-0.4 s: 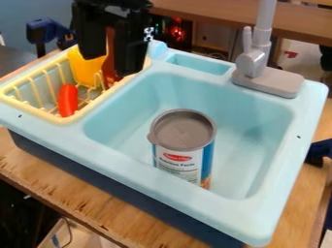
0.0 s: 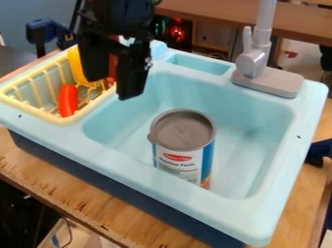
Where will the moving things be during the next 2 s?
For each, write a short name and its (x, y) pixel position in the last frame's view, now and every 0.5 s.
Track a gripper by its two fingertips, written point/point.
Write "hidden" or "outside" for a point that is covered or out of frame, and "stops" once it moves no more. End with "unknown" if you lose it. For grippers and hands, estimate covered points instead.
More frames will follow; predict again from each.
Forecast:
blue and white can with gray lid: (183, 153) (183, 153) (183, 153) (186, 155) (200, 160)
black robot gripper: (98, 80)/(130, 98) (111, 99)/(139, 118) (110, 104)/(137, 122) (120, 114)/(145, 133) (134, 123)/(159, 144)

